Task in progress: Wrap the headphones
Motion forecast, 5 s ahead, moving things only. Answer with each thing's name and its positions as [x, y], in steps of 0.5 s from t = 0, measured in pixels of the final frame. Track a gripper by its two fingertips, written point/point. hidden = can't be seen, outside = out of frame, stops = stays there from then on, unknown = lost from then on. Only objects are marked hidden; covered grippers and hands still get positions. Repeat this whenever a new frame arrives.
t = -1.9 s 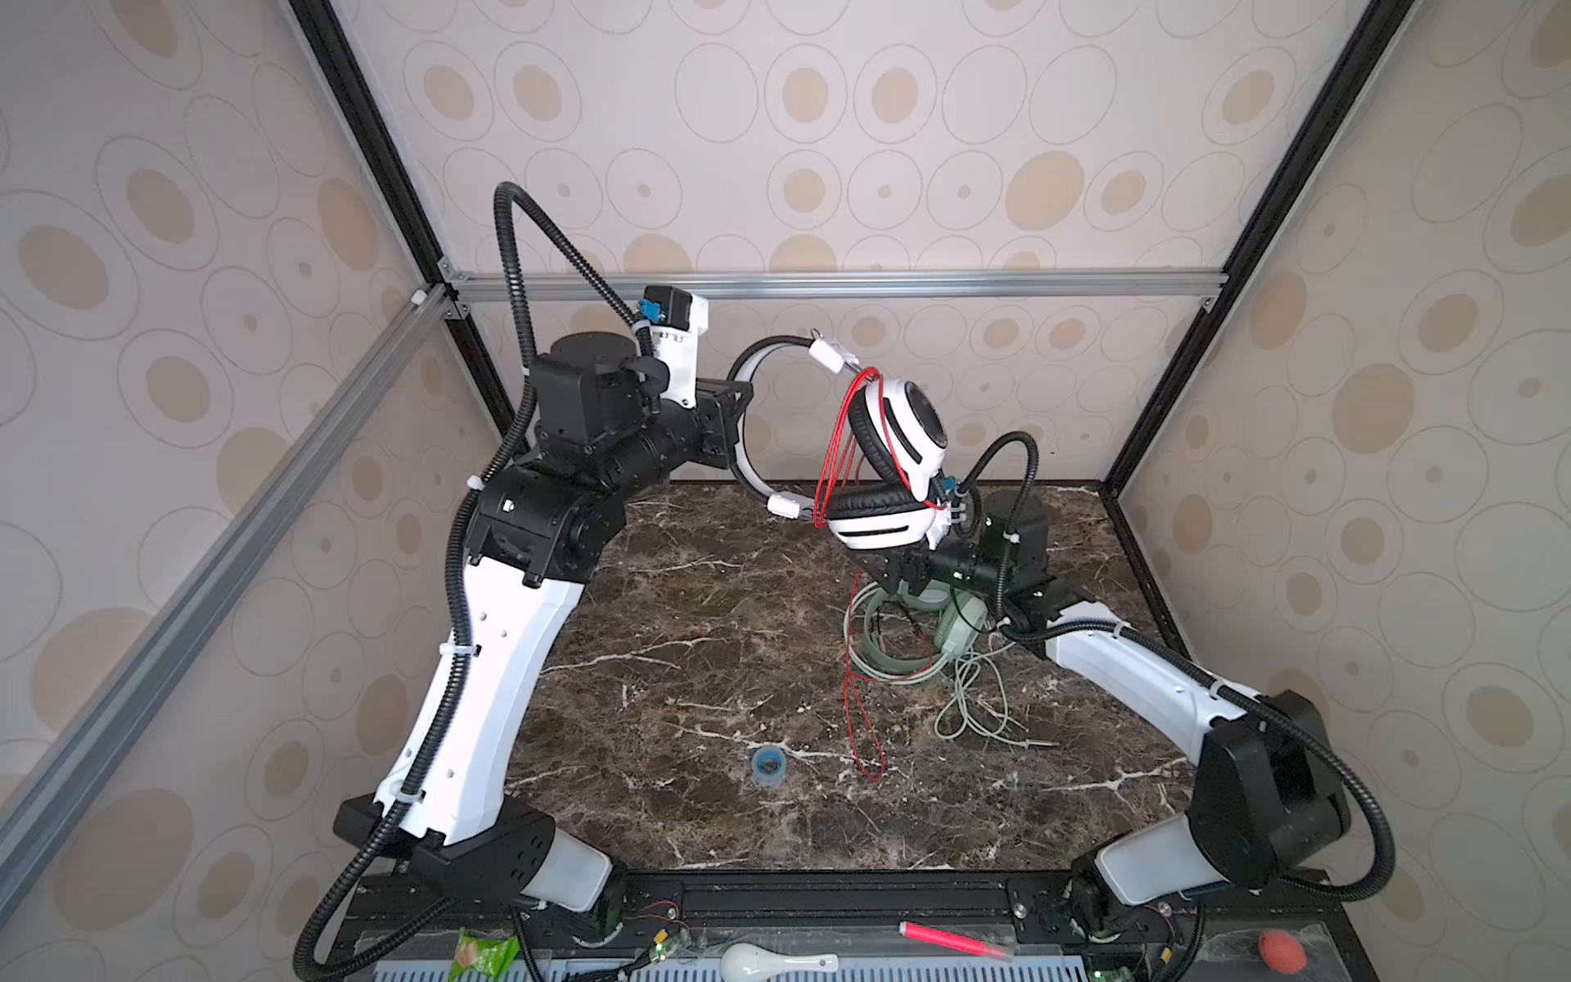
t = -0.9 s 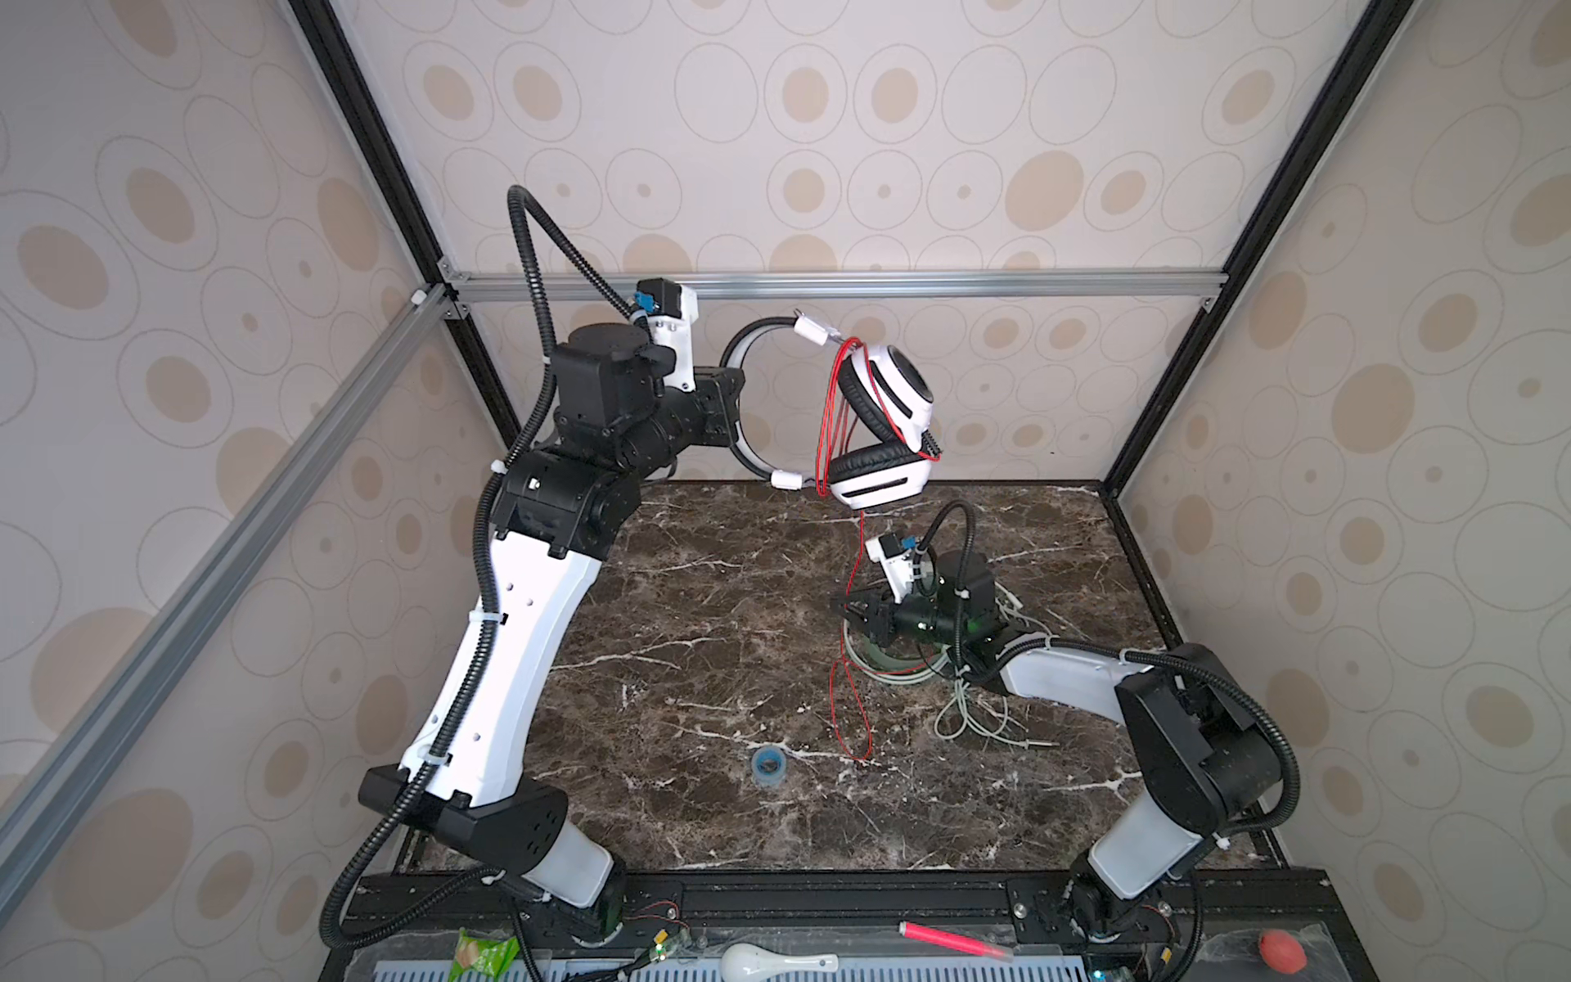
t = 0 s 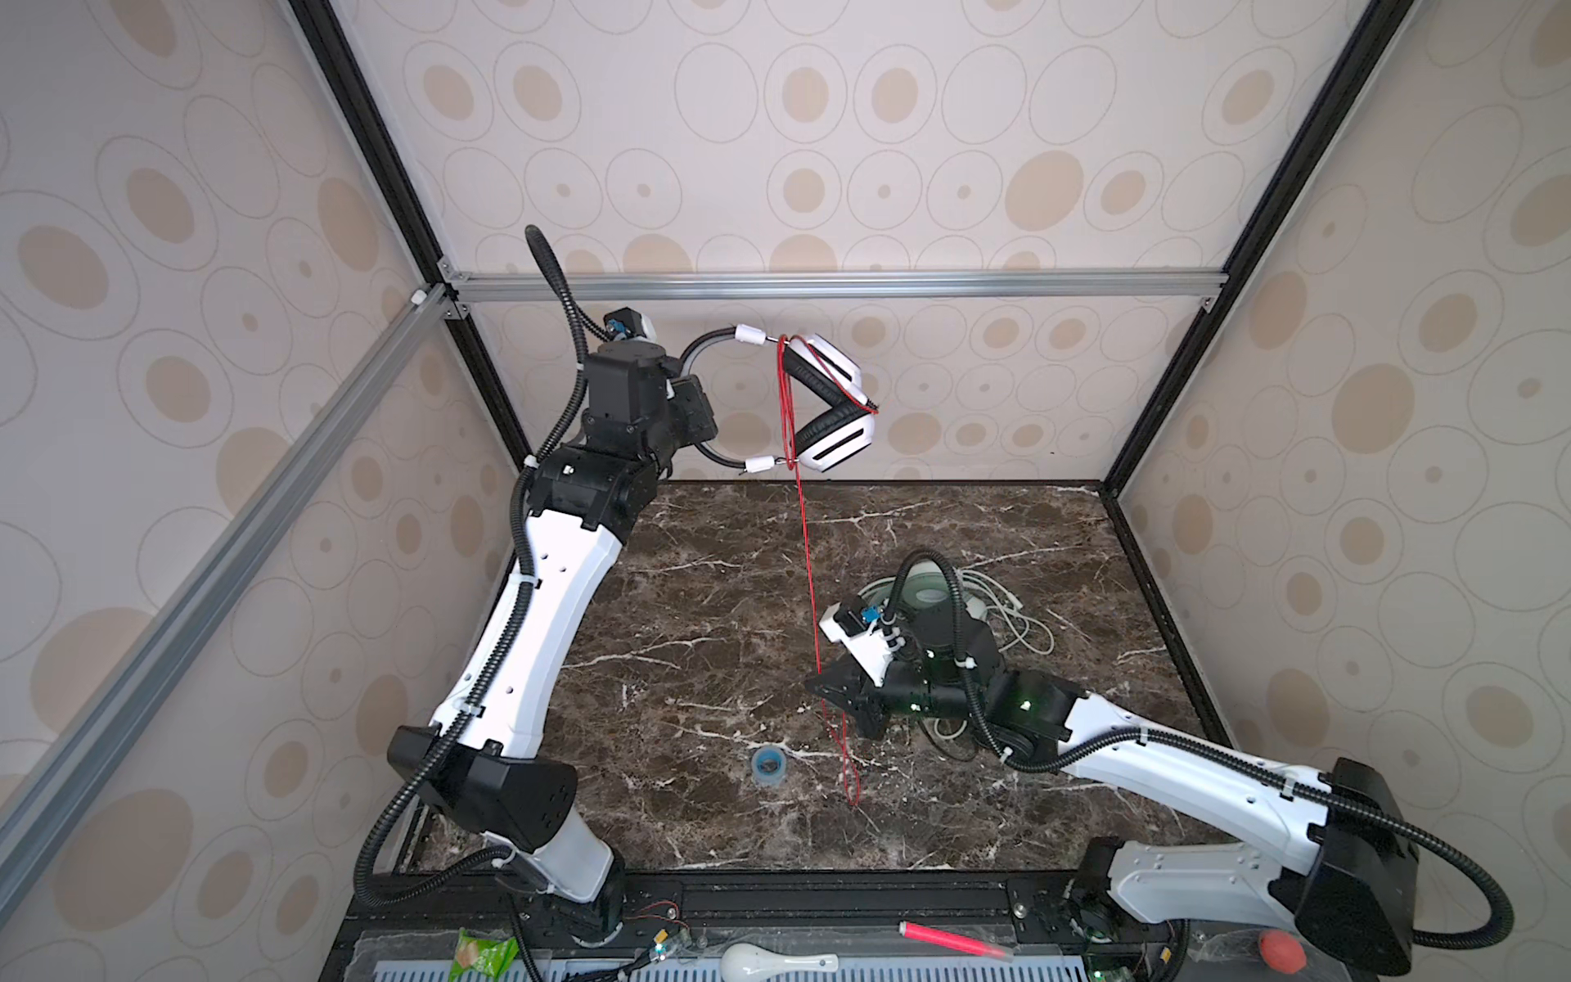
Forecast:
white and black headphones: [790, 400] [772, 494] [761, 552] [765, 597] [785, 621] [810, 607] [827, 584] [845, 560] [860, 535] [867, 511] [867, 485]
red headphone cable: [803, 479] [786, 548] [785, 582] [798, 600] [813, 604] [825, 592] [833, 579] [841, 563] [850, 531] [854, 508] [854, 487]
robot's left gripper: [684, 390]/[686, 390] [678, 474]/[679, 474] [674, 509]/[675, 509] [687, 544]/[689, 545] [709, 564]/[711, 565] [733, 551]/[734, 552] [742, 526]/[744, 526] [764, 487]/[766, 488] [775, 452]/[776, 452] [775, 432]/[776, 433] [771, 410]/[773, 410]
robot's right gripper: [808, 682]/[808, 682] [798, 677]/[798, 677] [830, 593]/[830, 593] [853, 554]/[853, 554] [858, 530]/[858, 530] [861, 516]/[861, 516] [861, 522]/[861, 522] [869, 521]/[872, 518] [868, 534]/[877, 525] [871, 552]/[882, 538] [868, 564]/[884, 544]

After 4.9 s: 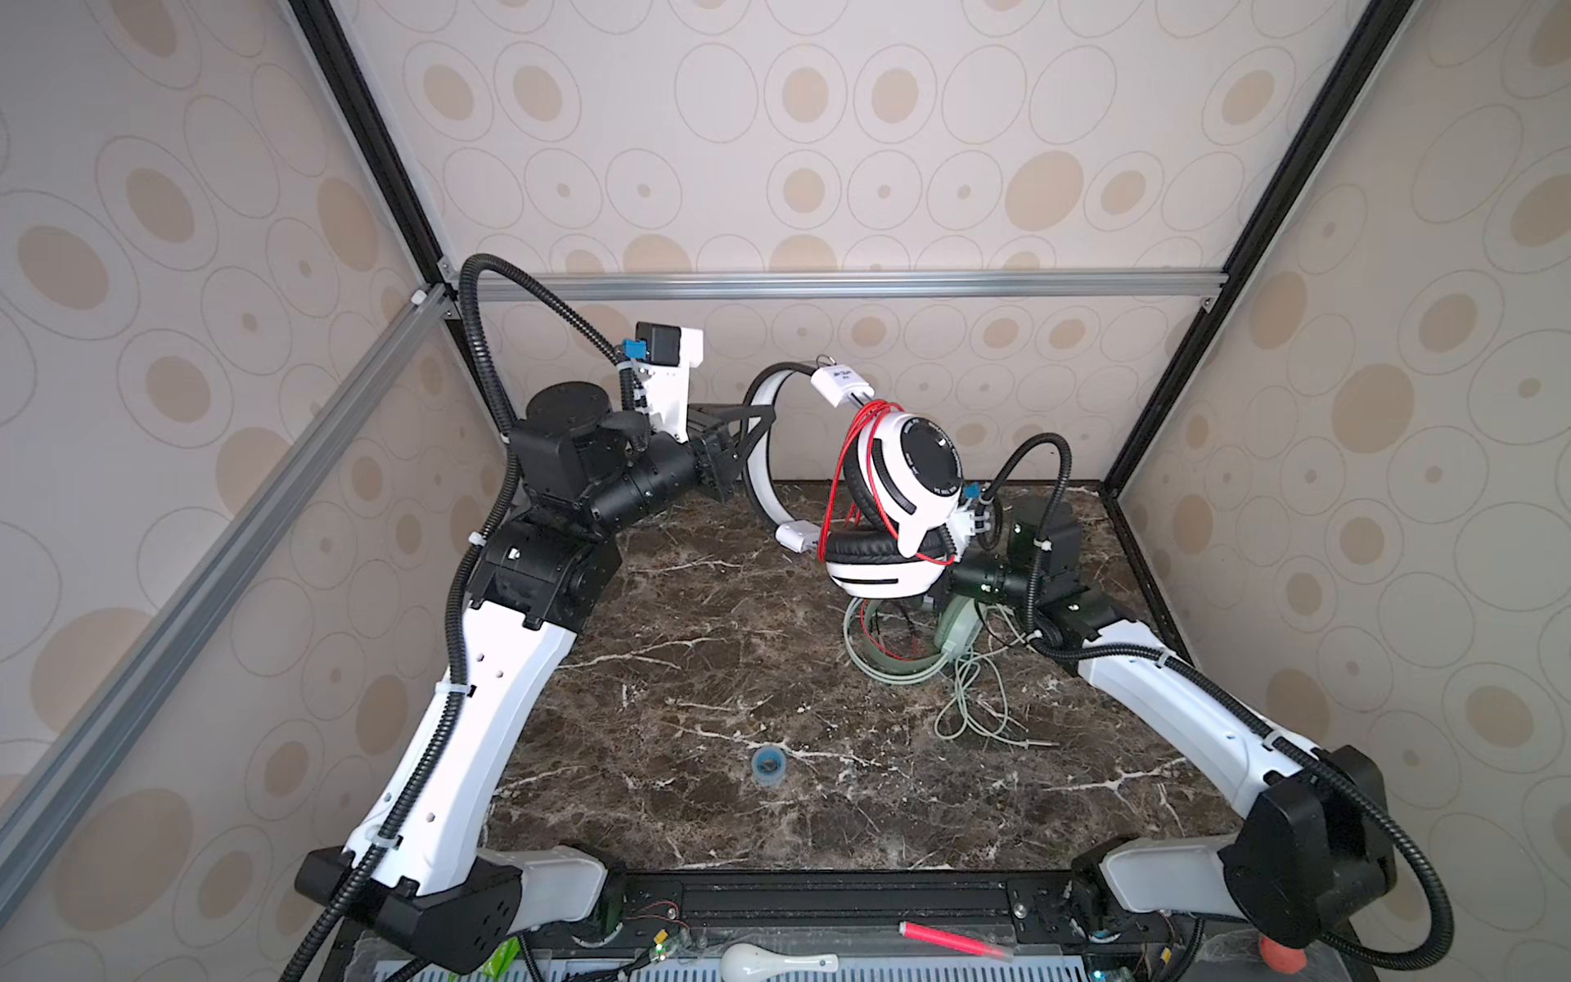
white and black headphones: [867, 486] [867, 476] [865, 464] [862, 449] [857, 435] [822, 389] [783, 379] [764, 454] [769, 531] [779, 574] [796, 601]
red headphone cable: [854, 489] [853, 481] [852, 472] [852, 462] [850, 455] [824, 431] [792, 423] [773, 478] [774, 540] [784, 568] [803, 584]
robot's left gripper: [772, 413]/[773, 413] [769, 400]/[771, 401] [769, 391]/[770, 391] [766, 388]/[767, 388] [753, 381]/[754, 381] [707, 366]/[709, 365] [670, 383]/[672, 382] [665, 449]/[667, 448] [686, 495]/[688, 495] [703, 519]/[705, 520] [720, 537]/[722, 538]
robot's right gripper: [868, 564]/[884, 544] [866, 560]/[882, 538] [847, 589]/[860, 567] [838, 607]/[849, 590] [837, 606]/[842, 599] [836, 619]/[837, 617] [825, 639]/[826, 639] [813, 650]/[813, 650] [812, 592]/[812, 592] [823, 529]/[823, 529] [845, 525]/[853, 517]

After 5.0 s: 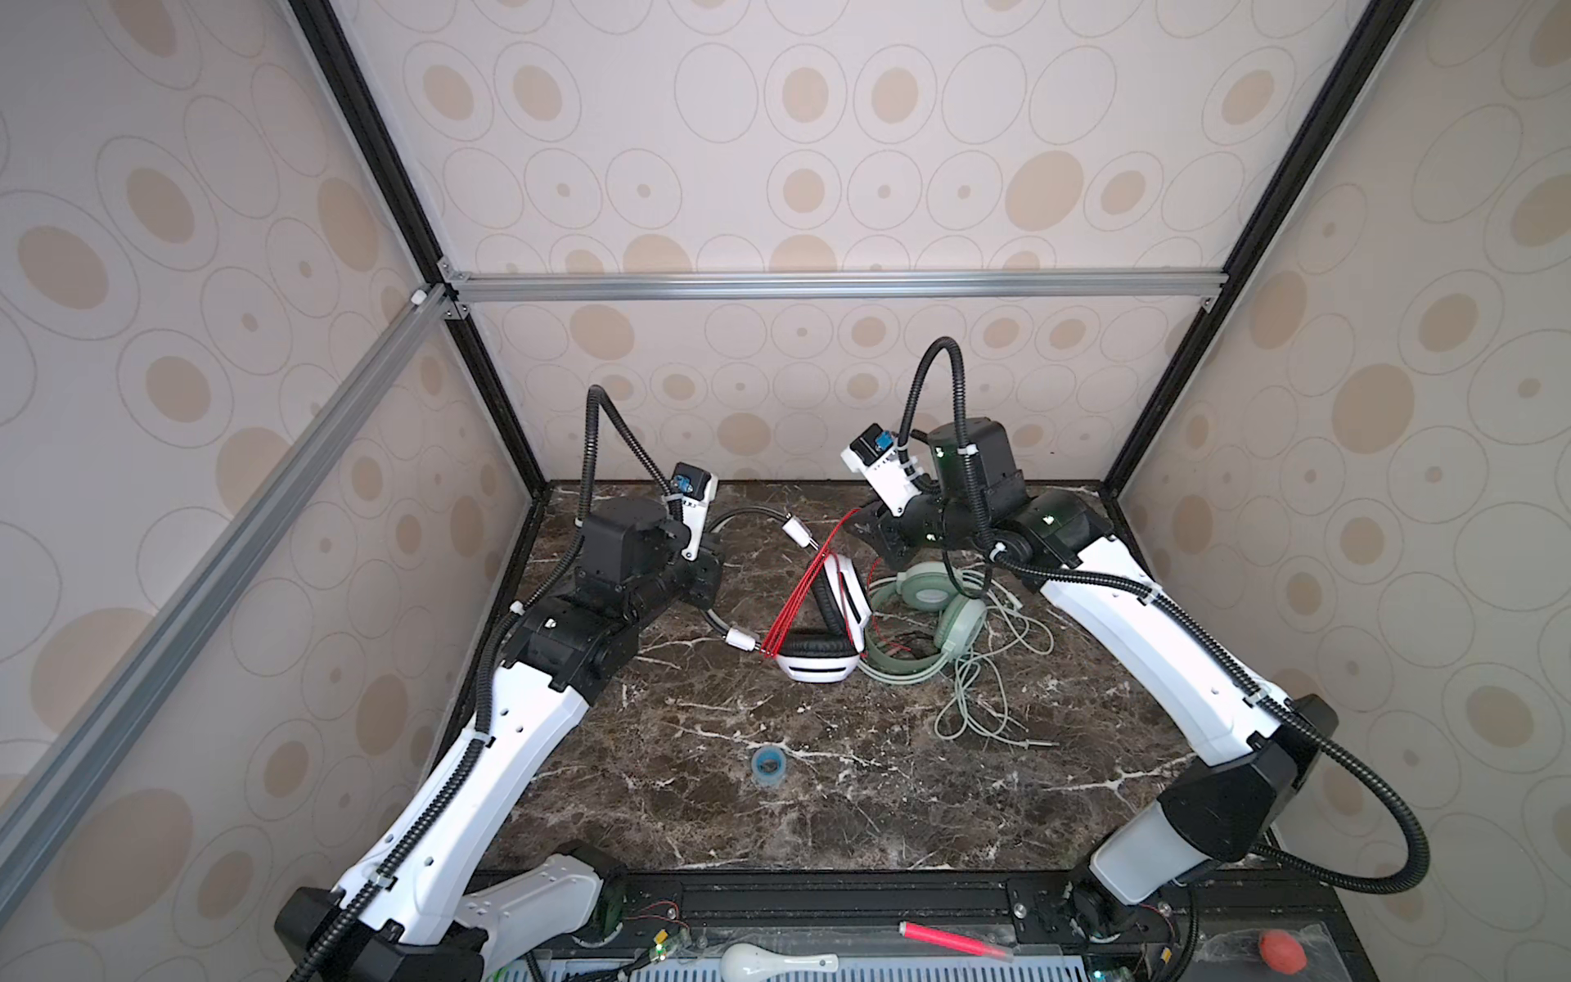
white and black headphones: [795, 601] [805, 599] [820, 545] [830, 516] [832, 504] [832, 497] [833, 493] [835, 493] [837, 492] [810, 450] [785, 428]
red headphone cable: [803, 584] [810, 587] [817, 538] [823, 509] [825, 499] [825, 493] [825, 491] [828, 491] [830, 490] [810, 463] [791, 451]
robot's left gripper: [719, 536]/[720, 537] [723, 533]/[725, 534] [726, 476]/[728, 476] [731, 446]/[733, 447] [729, 434]/[731, 435] [728, 429]/[730, 429] [729, 429]/[730, 430] [729, 430]/[731, 430] [732, 431]/[734, 431] [702, 430]/[704, 429] [676, 424]/[678, 424]
robot's right gripper: [844, 523]/[851, 516] [834, 543]/[850, 527] [858, 567]/[880, 542] [870, 593]/[891, 571] [865, 605]/[883, 582] [864, 640]/[882, 622] [857, 635]/[874, 621] [849, 633]/[861, 625] [852, 627]/[855, 625] [855, 636]/[857, 635] [839, 674]/[841, 671]

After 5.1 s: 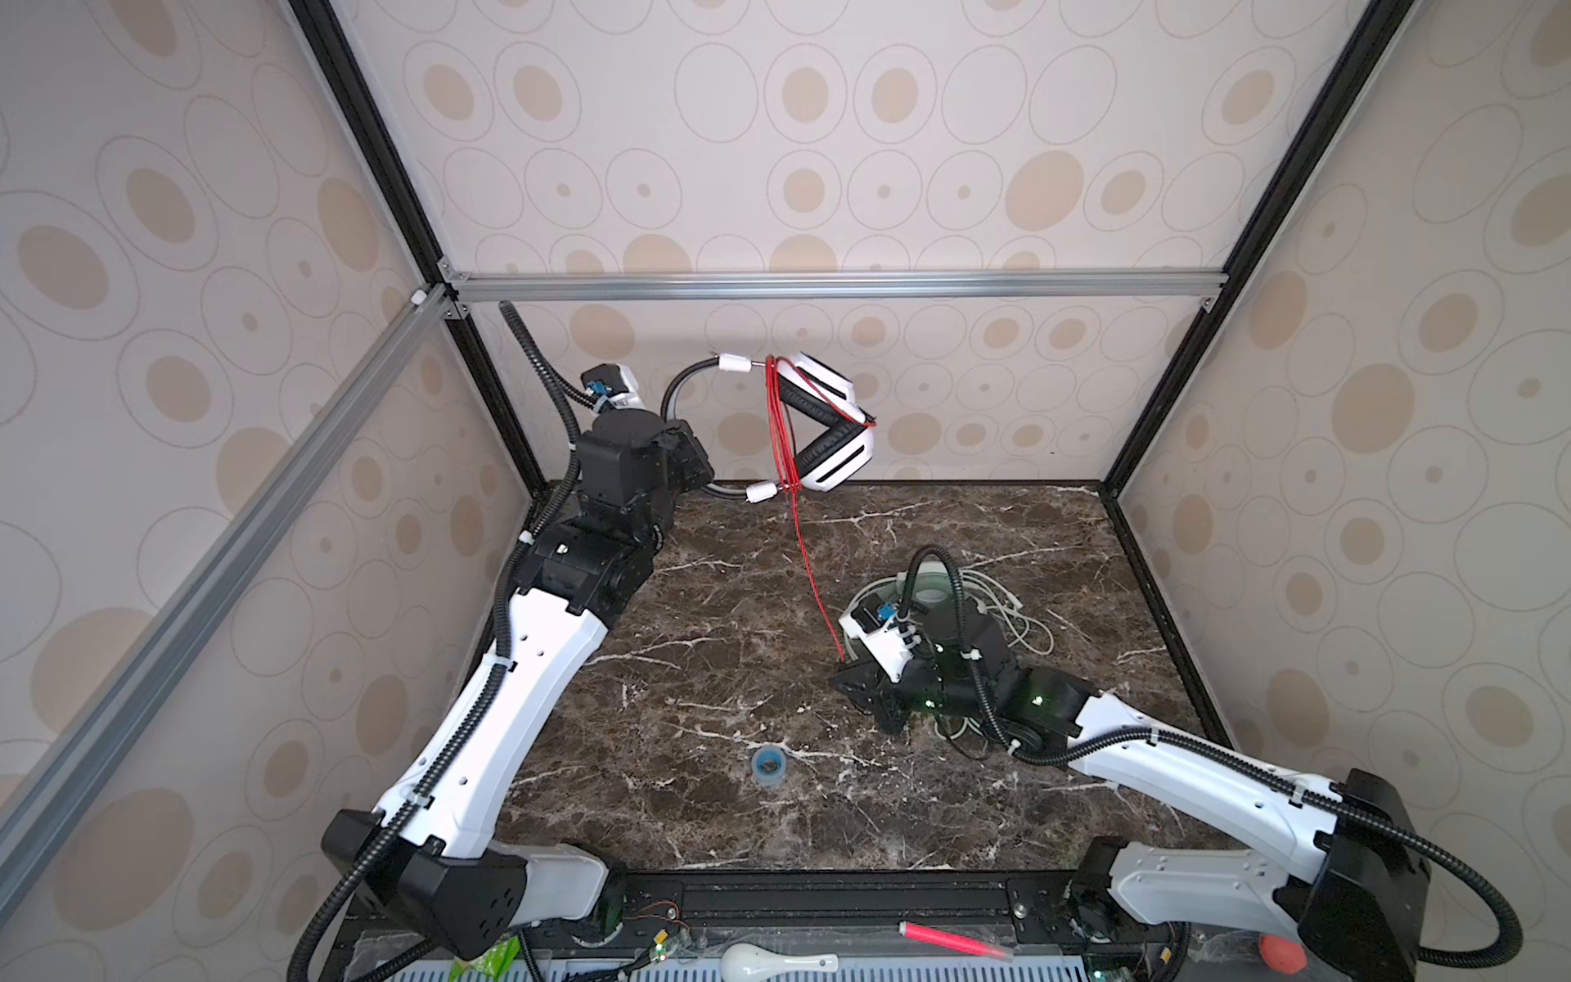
white and black headphones: [781, 425] [771, 484] [776, 555] [788, 604] [808, 611] [817, 626] [828, 612] [839, 582] [844, 571] [844, 565] [832, 506]
red headphone cable: [788, 449] [779, 501] [783, 557] [800, 594] [815, 601] [817, 619] [824, 606] [831, 579] [835, 566] [837, 562] [830, 506]
robot's left gripper: [675, 425]/[676, 424] [673, 473]/[674, 472] [693, 518]/[694, 518] [715, 551]/[717, 551] [734, 556]/[736, 556] [741, 561]/[742, 561] [747, 544]/[748, 545] [750, 506]/[752, 506] [753, 500]/[754, 501] [752, 496]/[753, 496] [736, 479]/[737, 479]
robot's right gripper: [833, 680]/[835, 677] [821, 680]/[823, 676] [832, 589]/[834, 585] [861, 544]/[863, 541] [863, 542]/[868, 536] [867, 562]/[885, 545] [876, 591]/[896, 563] [880, 599]/[898, 568] [867, 597]/[883, 569] [865, 583]/[868, 577] [862, 587]/[864, 585]

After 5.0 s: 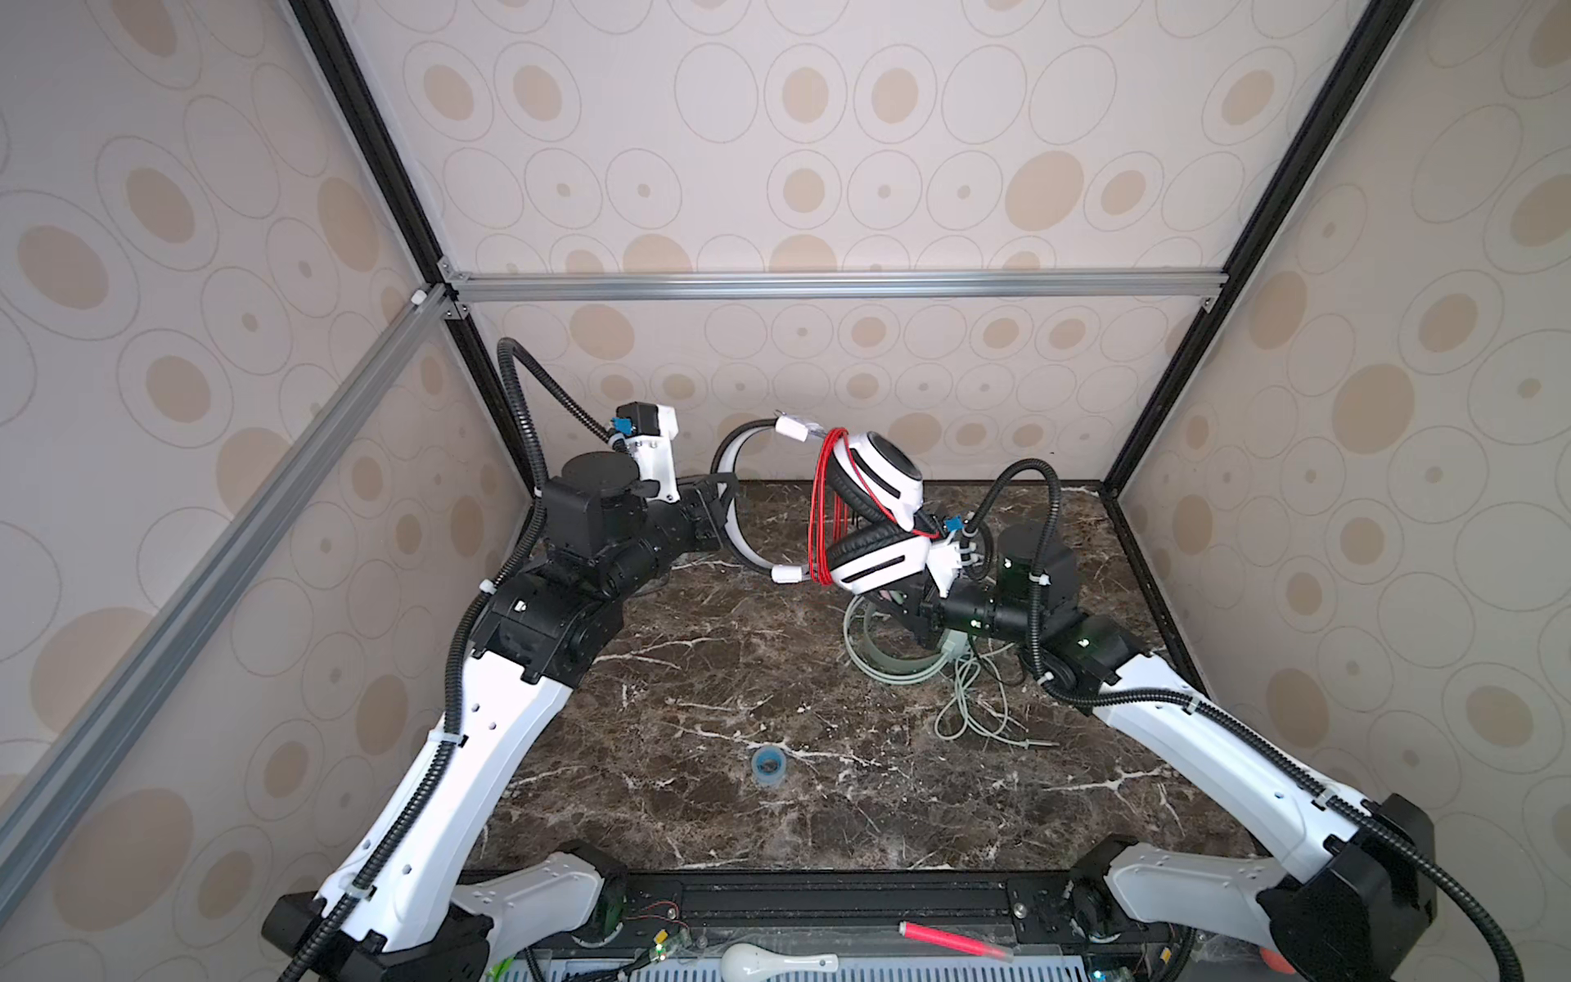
white and black headphones: [832, 506] [810, 476] [800, 479] [789, 513] [790, 545] [805, 559] [816, 555] [826, 555] [836, 560] [844, 578] [852, 604]
red headphone cable: [830, 506] [808, 476] [798, 479] [793, 514] [793, 542] [810, 557] [821, 556] [831, 553] [841, 559] [847, 579] [852, 606]
robot's left gripper: [736, 479]/[737, 479] [706, 476]/[707, 475] [697, 481]/[698, 480] [694, 518]/[695, 518] [701, 545]/[703, 545] [723, 556]/[725, 555] [731, 557]/[733, 557] [744, 553]/[746, 553] [756, 557]/[758, 557] [763, 561]/[764, 561] [768, 585]/[769, 585]
robot's right gripper: [862, 587]/[864, 585] [849, 588]/[851, 586] [827, 592]/[830, 589] [805, 571]/[808, 569] [796, 599]/[799, 597] [815, 599]/[818, 598] [824, 598]/[827, 597] [835, 591]/[838, 590] [843, 589]/[846, 589] [850, 595]/[852, 594] [858, 583]/[875, 579]

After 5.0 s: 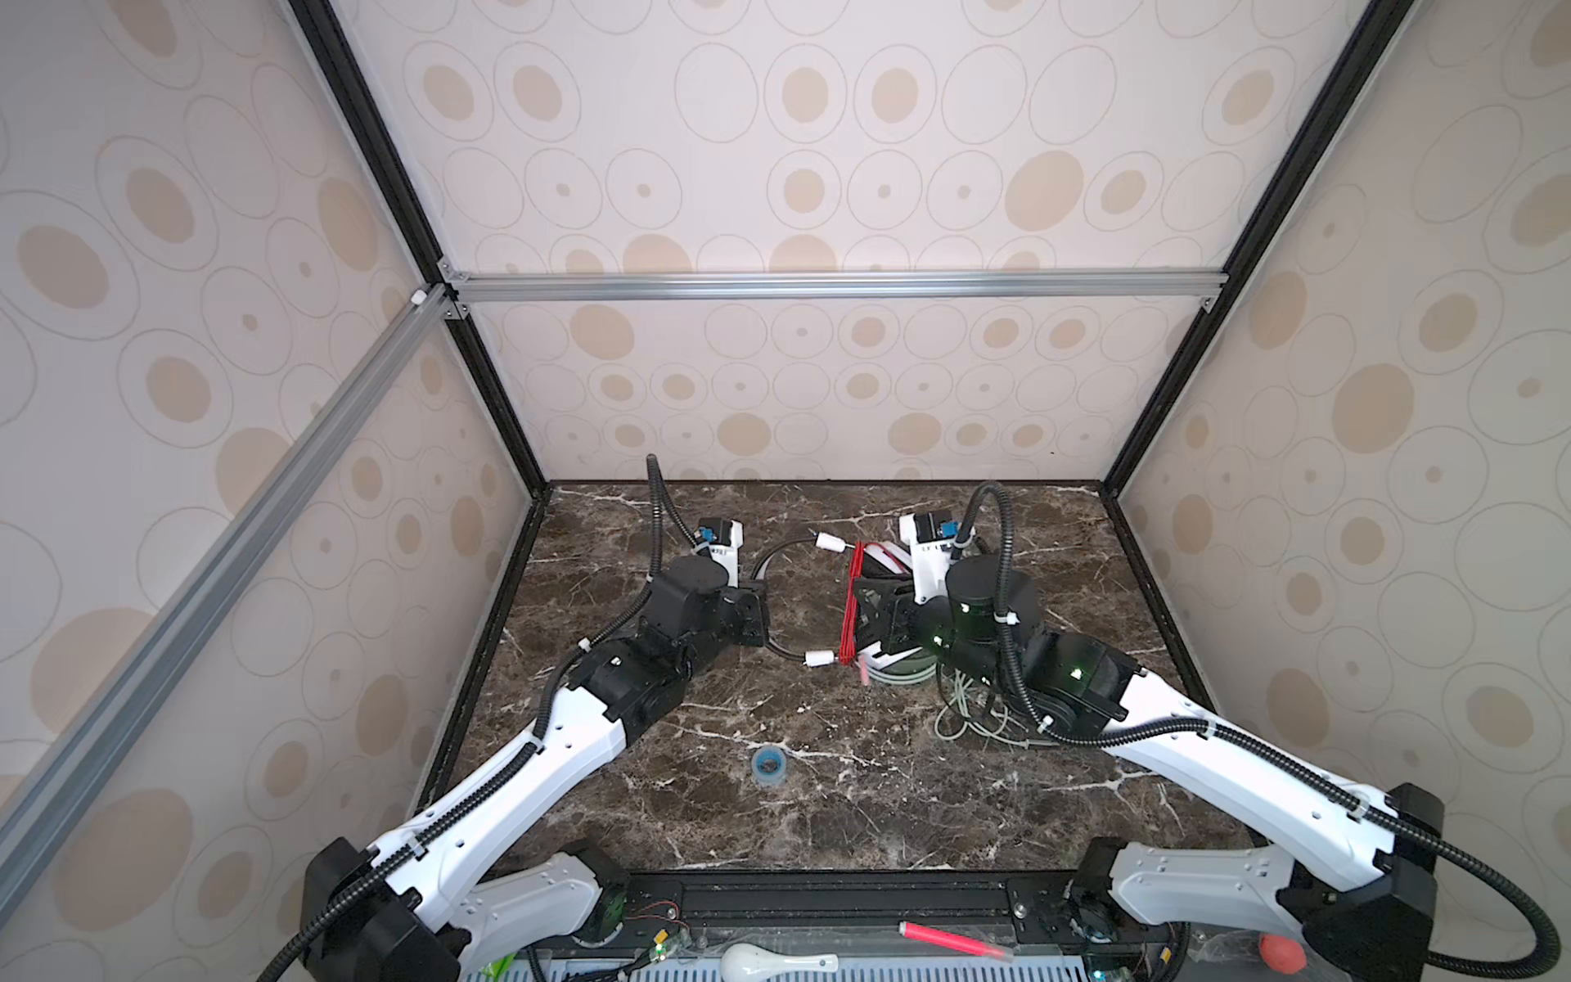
white and black headphones: [852, 604] [849, 609] [835, 614] [803, 592] [780, 572] [765, 547] [758, 534] stops
red headphone cable: [852, 606] [849, 611] [835, 619] [803, 594] [782, 573] [767, 547] [759, 535] stops
robot's left gripper: [768, 585]/[769, 585] [768, 591]/[769, 591] [750, 587]/[752, 587] [720, 582]/[721, 582] [705, 581]/[706, 581] [701, 542]/[703, 541] [698, 529]/[699, 528] [696, 531]/[705, 528] [671, 534]/[703, 522] [793, 602]/[844, 591] [840, 659]/[893, 640]
robot's right gripper: [858, 583]/[875, 579] [854, 588]/[874, 582] [839, 595]/[870, 574] [867, 559]/[912, 528] [901, 570]/[946, 543] [888, 543]/[941, 519] [883, 538]/[940, 517] [886, 534]/[944, 514] [896, 538]/[956, 516] [938, 596]/[998, 576] [960, 623]/[1022, 608]

